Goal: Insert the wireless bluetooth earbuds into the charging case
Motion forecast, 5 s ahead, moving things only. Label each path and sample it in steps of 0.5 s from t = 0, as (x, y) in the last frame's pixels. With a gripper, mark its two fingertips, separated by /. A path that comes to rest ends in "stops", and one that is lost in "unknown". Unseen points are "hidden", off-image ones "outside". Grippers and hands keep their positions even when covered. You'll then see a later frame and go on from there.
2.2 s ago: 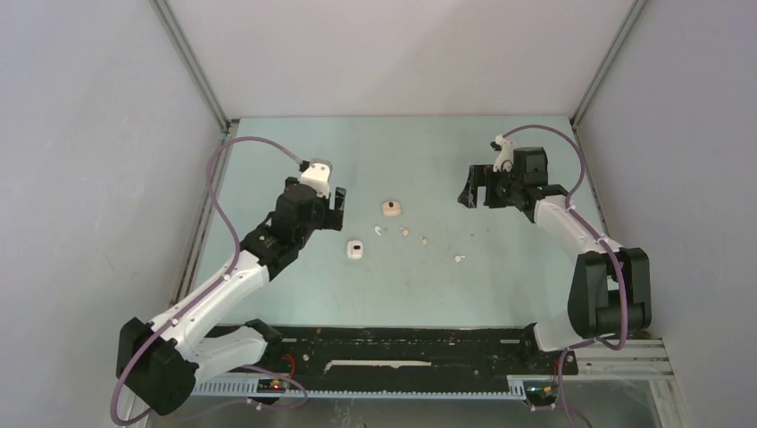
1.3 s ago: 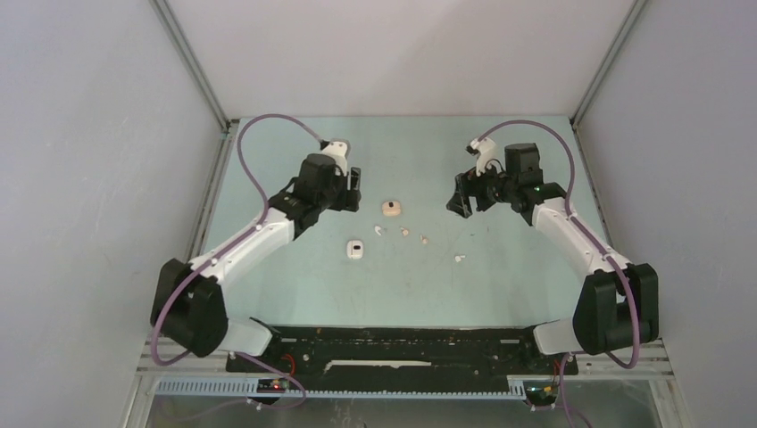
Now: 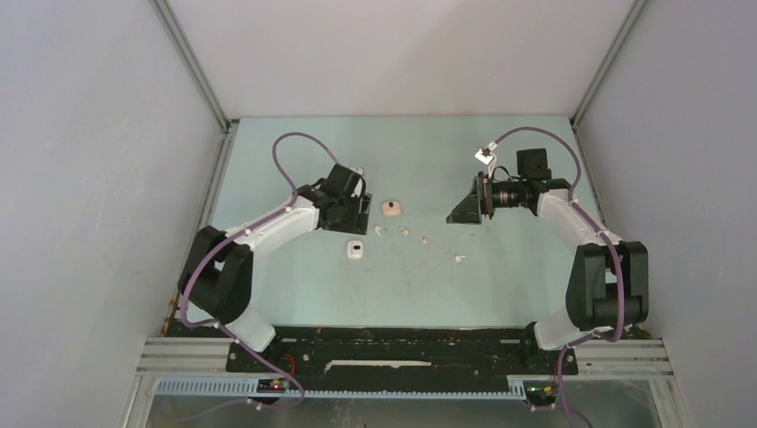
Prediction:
white charging case: (355, 249) (355, 249) (355, 249) hidden hidden hidden (433, 220) (437, 210) (435, 218) (435, 230) (429, 254)
robot's left gripper: (343, 229)/(364, 232) (346, 246)/(365, 250) (354, 250)/(367, 255) (380, 238)/(389, 251) (395, 240)/(402, 254) (401, 246)/(407, 260) (397, 233)/(411, 254) (427, 214)/(434, 220) (434, 215)/(436, 219) (433, 230)/(435, 234) (421, 260)/(423, 265)
robot's right gripper: (447, 219)/(452, 212) (447, 219)/(457, 211) (448, 219)/(458, 211) (436, 228)/(443, 225) (415, 242)/(421, 239) (408, 247)/(410, 245) (417, 239)/(418, 238) (442, 214)/(443, 211) (438, 213)/(438, 209) (446, 218)/(448, 207) (440, 261)/(439, 250)

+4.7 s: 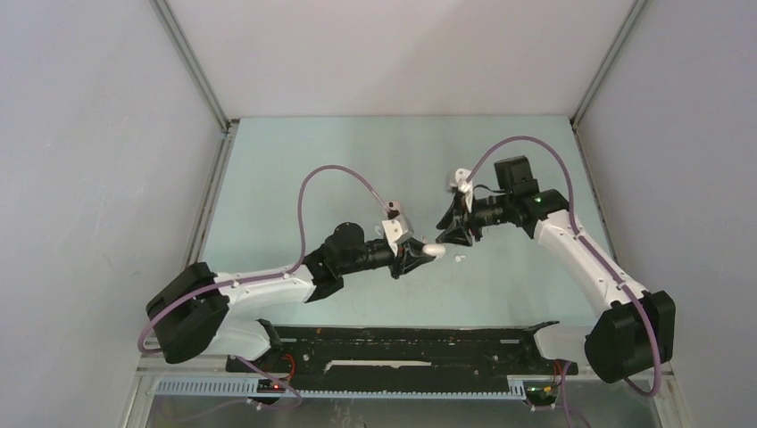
white charging case: (433, 251) (425, 258) (429, 265) (430, 261) (432, 261) (435, 265) (435, 267) (434, 269) (439, 272) (443, 274) (420, 252)
robot's left gripper: (430, 250)/(432, 255) (423, 260)/(425, 265) (430, 265)/(431, 271) (426, 258)/(433, 274) (431, 262)/(434, 270) (435, 267)/(437, 272) (438, 268)/(440, 273) (435, 270)/(437, 276) (436, 270)/(438, 276) (438, 278)/(440, 283) (416, 259)/(419, 264)
robot's right gripper: (436, 239)/(437, 228) (440, 270)/(437, 255) (435, 266)/(434, 261) (437, 263)/(436, 256) (439, 262)/(438, 256) (441, 265)/(440, 260) (440, 272)/(438, 256) (437, 274)/(436, 258) (436, 274)/(434, 260) (440, 264)/(438, 251) (470, 227)/(471, 223)

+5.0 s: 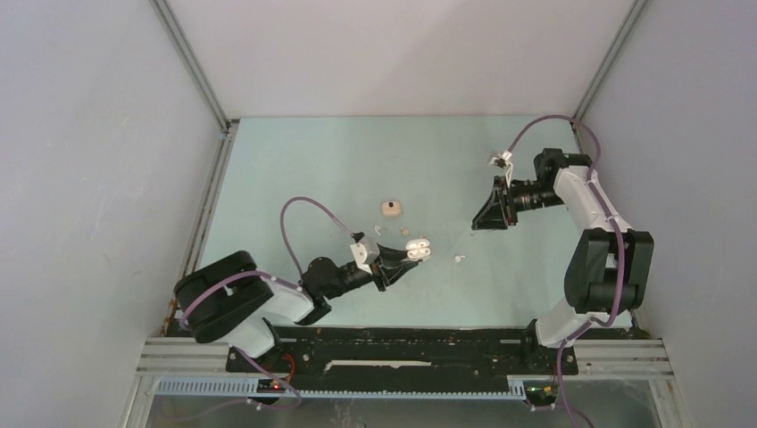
white charging case: (418, 249) (400, 238) (400, 239) (400, 239) (401, 240) (401, 240) (401, 240) (406, 233) (412, 221) (415, 212) (417, 208)
white earbud: (459, 258) (459, 258) (459, 258) hidden hidden hidden hidden hidden (436, 202) (429, 193) (421, 193)
robot's left gripper: (415, 256)/(417, 261) (397, 245)/(400, 249) (398, 246)/(400, 250) (398, 246)/(400, 251) (398, 247)/(401, 251) (398, 247)/(401, 251) (398, 247)/(401, 251) (406, 242)/(409, 246) (412, 228)/(416, 231) (415, 222)/(419, 225) (418, 216)/(421, 219)
robot's right gripper: (471, 226)/(472, 222) (463, 230)/(465, 224) (460, 248)/(461, 239) (459, 259)/(459, 248) (457, 263)/(457, 254) (456, 260)/(456, 254) (455, 259)/(456, 255) (447, 227)/(448, 223) (436, 204)/(438, 200) (429, 192)/(431, 189) (420, 191)/(422, 188)

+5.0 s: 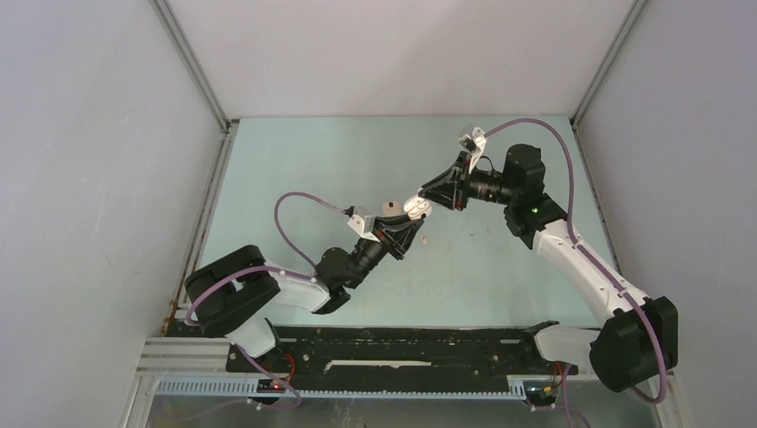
robot's left gripper: (418, 216)/(422, 219) (419, 215)/(422, 217) (418, 215)/(422, 217) (417, 213)/(421, 216) (417, 213)/(420, 216) (415, 212)/(419, 215) (415, 212)/(419, 215) (416, 214)/(419, 216) (418, 230)/(422, 233) (423, 242)/(426, 247) (419, 250)/(422, 255)
robot's right gripper: (419, 191)/(421, 188) (418, 193)/(420, 189) (418, 193)/(419, 190) (417, 196)/(419, 192) (418, 196)/(419, 193) (418, 195)/(420, 191) (419, 196)/(422, 189) (425, 190)/(429, 183) (430, 214)/(431, 210) (429, 250)/(430, 245) (454, 222)/(457, 218)

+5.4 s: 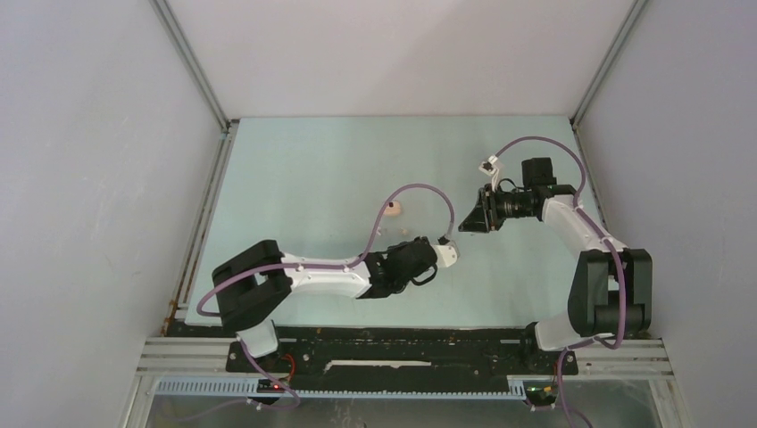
robot's left gripper: (406, 246)/(408, 250) (390, 251)/(393, 255) (414, 265)/(416, 270) (422, 275)/(424, 280) (424, 271)/(425, 276) (424, 272)/(426, 277) (424, 273)/(426, 278) (425, 272)/(426, 277) (424, 272)/(426, 277) (424, 272)/(426, 277) (408, 265)/(411, 270)
robot's right gripper: (459, 227)/(462, 225) (461, 234)/(464, 231) (450, 241)/(452, 230) (447, 276)/(443, 258) (434, 273)/(433, 257) (433, 268)/(432, 254) (436, 267)/(434, 253) (432, 280)/(429, 263) (435, 265)/(434, 251) (438, 262)/(435, 249) (455, 233)/(456, 225)

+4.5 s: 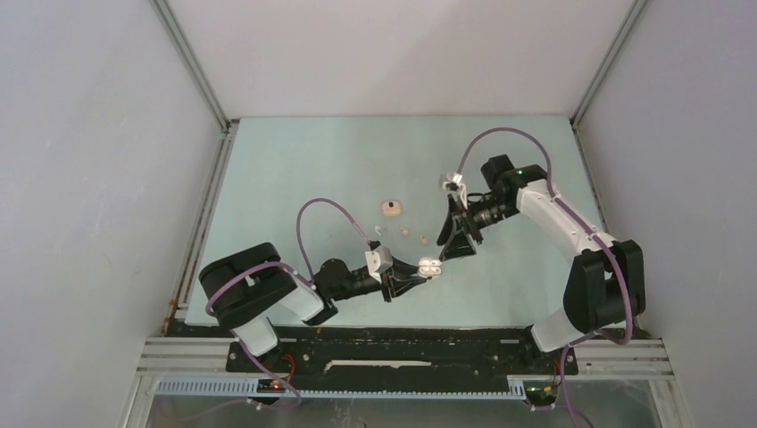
white charging case: (429, 267) (410, 257) (385, 244) (381, 244) (381, 244) (382, 245) (383, 246) (391, 242) (406, 219) (409, 209) (410, 204)
white earbud: hidden (447, 242) (447, 242) (446, 244) hidden hidden hidden hidden (432, 190) (423, 187) (417, 187)
robot's left gripper: (424, 272)/(426, 277) (406, 262)/(408, 267) (383, 250)/(386, 255) (379, 251)/(382, 255) (380, 251)/(383, 255) (381, 251)/(384, 255) (381, 253)/(384, 257) (387, 252)/(390, 256) (406, 227)/(410, 231) (409, 217)/(413, 219) (413, 211)/(416, 214)
robot's right gripper: (440, 257)/(437, 243) (454, 232)/(455, 225) (454, 238)/(453, 229) (449, 245)/(447, 233) (446, 248)/(444, 239) (444, 248)/(443, 240) (442, 246)/(442, 242) (443, 230)/(444, 226) (431, 193)/(433, 189) (421, 182)/(423, 178) (413, 186)/(415, 181)

